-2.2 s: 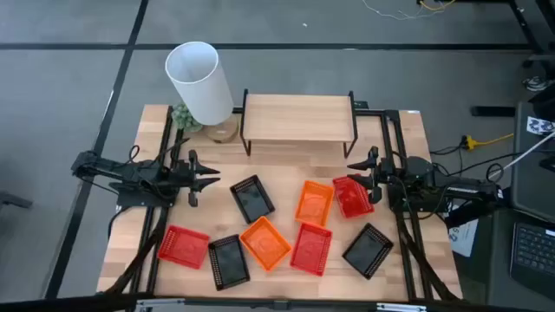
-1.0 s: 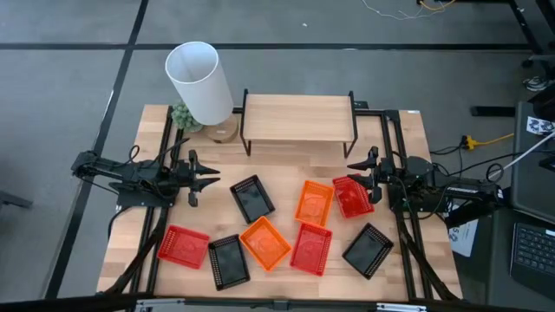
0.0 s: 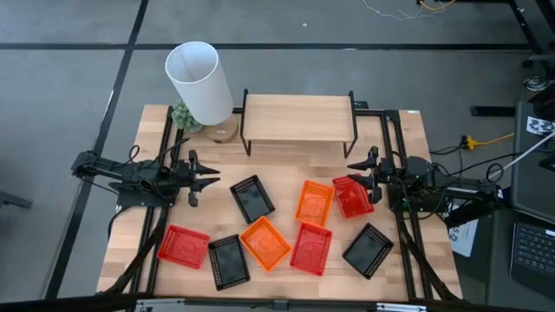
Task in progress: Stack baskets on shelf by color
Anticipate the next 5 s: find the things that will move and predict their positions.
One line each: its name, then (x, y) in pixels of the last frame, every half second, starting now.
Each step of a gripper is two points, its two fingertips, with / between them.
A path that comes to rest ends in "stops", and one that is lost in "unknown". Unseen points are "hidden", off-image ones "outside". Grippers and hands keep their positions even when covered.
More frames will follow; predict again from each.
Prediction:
robot's right gripper: (347, 175)/(347, 167) (347, 175)/(347, 167) (347, 176)/(347, 168) (348, 175)/(347, 169) (347, 189)/(345, 182) (354, 202)/(349, 194) (352, 196)/(349, 187) (352, 198)/(349, 188) (351, 190)/(349, 180) (358, 193)/(354, 183) (355, 220)/(352, 210)

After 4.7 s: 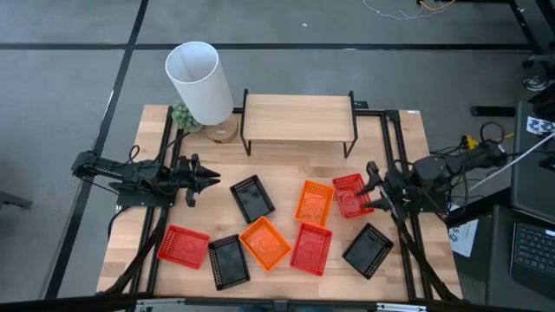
red plastic basket: (353, 195) (352, 195) (351, 195) (351, 195) (352, 195) (353, 194) (351, 187) (331, 167) (333, 113) stops
robot's right gripper: (359, 210)/(353, 200) (357, 215)/(357, 206) (361, 214)/(362, 204) (356, 218)/(356, 209) (355, 220)/(354, 211) (354, 213)/(354, 213) (355, 208)/(355, 208) (323, 177)/(323, 177) (325, 124)/(325, 124) (333, 134)/(333, 134) (332, 135)/(332, 132)

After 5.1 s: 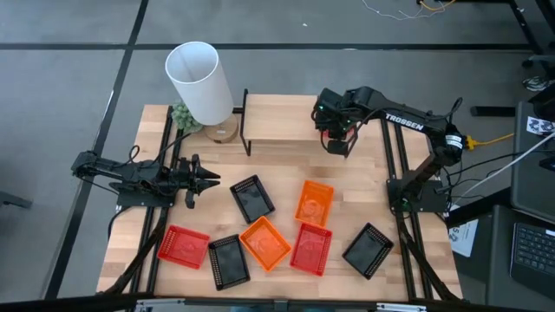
black plastic basket: (252, 198) (252, 198) (252, 198) (252, 198) (252, 198) (252, 198) (247, 194) (238, 185) (241, 185) (246, 185) (252, 185)
robot's left gripper: (221, 177)/(220, 182) (221, 177)/(220, 182) (221, 177)/(220, 182) (219, 172)/(219, 176) (225, 188)/(223, 193) (244, 193)/(244, 198) (235, 174)/(237, 179) (246, 189)/(246, 194) (239, 203)/(239, 209) (237, 205)/(238, 210) (240, 210)/(240, 210)
robot's right gripper: (331, 135)/(332, 131) (327, 131)/(329, 124) (321, 181)/(321, 175) (343, 211)/(343, 205) (339, 223)/(340, 217) (329, 231)/(330, 225) (325, 234)/(325, 227) (323, 229)/(323, 223) stops

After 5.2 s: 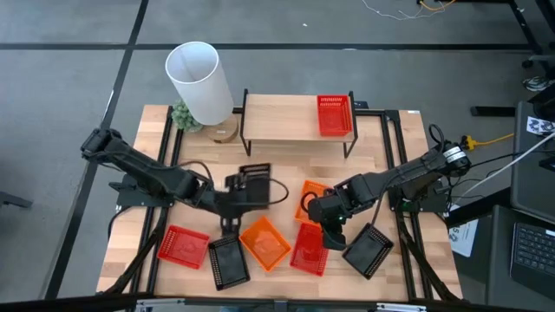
black plastic basket: (254, 185) (257, 162) (259, 138) (262, 114) stops
orange plastic basket: (265, 243) (265, 243) (265, 243) (265, 243) (265, 243) (265, 243) (265, 243) (265, 243) (272, 239) (280, 235) (285, 231)
black plastic basket: (229, 262) (229, 262) (229, 262) (229, 262) (229, 262) (229, 262) (229, 262) (229, 262) (238, 246) (247, 231) (254, 218)
robot's left gripper: (253, 208)/(253, 208) (262, 138)/(262, 138) (259, 134)/(259, 134) (259, 134)/(259, 136) (258, 128)/(258, 132) (245, 172)/(245, 175) (230, 229)/(229, 233) (230, 258)/(229, 263) (253, 231)/(253, 235) (258, 206)/(258, 210) (221, 210)/(221, 214)
robot's right gripper: (323, 233)/(324, 227) (326, 238)/(326, 231) (327, 240)/(327, 233) (327, 240)/(327, 233) (327, 240)/(327, 233) (325, 240)/(325, 234) (323, 240)/(323, 233) (320, 242)/(321, 235) (320, 249)/(320, 242) (317, 250)/(318, 243) (289, 265)/(288, 257)

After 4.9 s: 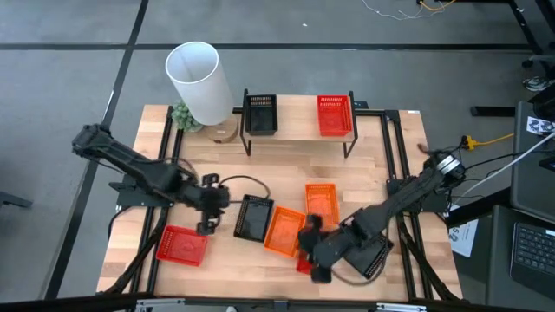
orange plastic basket: (285, 231) (285, 231) (285, 231) (279, 230) (276, 231) (277, 222) (288, 165) (292, 128) (292, 118) hidden hidden
black plastic basket: (254, 218) (254, 218) (254, 218) (241, 218) (236, 217) stops
robot's right gripper: (296, 258)/(296, 250) (280, 260)/(280, 253) (282, 255)/(283, 248) (283, 252)/(283, 252) (278, 250)/(278, 250) (283, 222)/(283, 222) (293, 174)/(293, 174) (296, 134)/(296, 134) (293, 121)/(293, 121) (290, 112)/(290, 112) (290, 113)/(290, 113)

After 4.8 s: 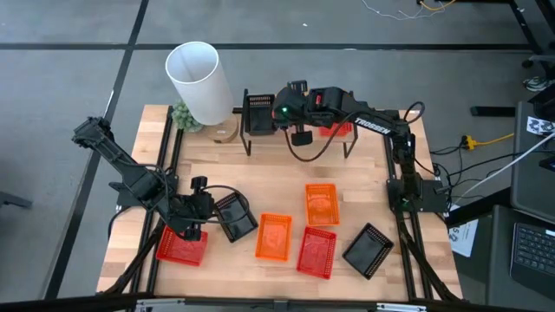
robot's right gripper: (290, 112)/(290, 112) (293, 113)/(293, 113) (298, 120)/(298, 120) (299, 123)/(299, 123) (299, 122)/(299, 122) (301, 131)/(301, 131) (302, 129)/(302, 129) (302, 131)/(302, 131) (300, 132)/(300, 131) (308, 183)/(308, 182) (345, 215)/(345, 215)

